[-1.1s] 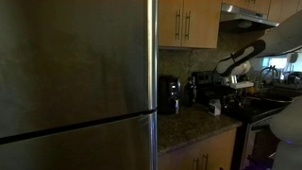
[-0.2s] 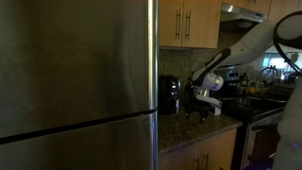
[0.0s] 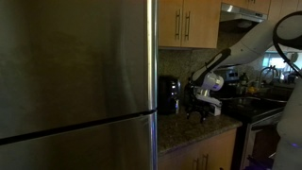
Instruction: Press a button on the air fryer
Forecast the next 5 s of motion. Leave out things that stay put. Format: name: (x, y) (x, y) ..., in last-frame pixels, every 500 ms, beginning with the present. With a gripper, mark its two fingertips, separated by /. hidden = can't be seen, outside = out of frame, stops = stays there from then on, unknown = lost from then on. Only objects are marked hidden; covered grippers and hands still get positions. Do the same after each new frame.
gripper: (201, 122)/(189, 119) (190, 120)/(179, 113) (186, 120)/(176, 113) (198, 113)/(190, 104) (205, 108)/(198, 99) (200, 98)/(194, 89) (190, 99)/(183, 90) (177, 107)/(170, 99) (175, 101)/(170, 92) (175, 102)/(170, 92) (178, 104)/(173, 94)

